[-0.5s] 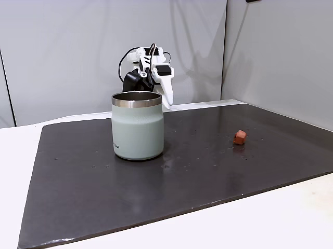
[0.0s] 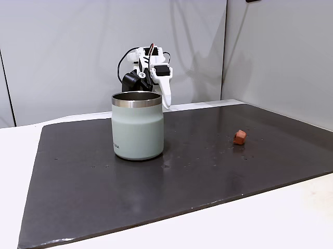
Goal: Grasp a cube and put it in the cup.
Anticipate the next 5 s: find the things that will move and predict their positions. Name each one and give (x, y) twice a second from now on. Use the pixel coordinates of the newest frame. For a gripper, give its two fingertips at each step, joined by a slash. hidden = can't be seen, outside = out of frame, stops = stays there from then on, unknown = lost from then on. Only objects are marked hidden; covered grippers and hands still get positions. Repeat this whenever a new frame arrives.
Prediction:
gripper: (167, 110)/(167, 110) (170, 108)/(170, 108) (189, 78)/(189, 78) (203, 79)/(203, 79) (221, 91)/(221, 91) (230, 97)/(230, 97) (232, 106)/(232, 106) (236, 111)/(236, 111) (233, 113)/(247, 113) (233, 126)/(248, 128) (234, 138)/(249, 142)

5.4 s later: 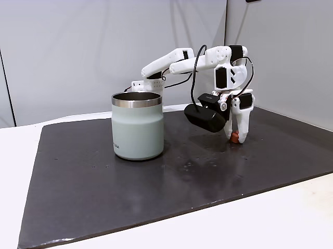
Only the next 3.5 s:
small red-orange cube: (236, 137) (235, 132) (238, 106) (226, 67) (183, 66) (125, 72) (124, 75) hidden
gripper: (234, 142)/(242, 145) (233, 142)/(237, 143) (240, 114)/(243, 114) (230, 72)/(233, 70) (179, 73)/(180, 72) (124, 80)/(123, 79) (122, 84)/(120, 82) (126, 84)/(120, 79)

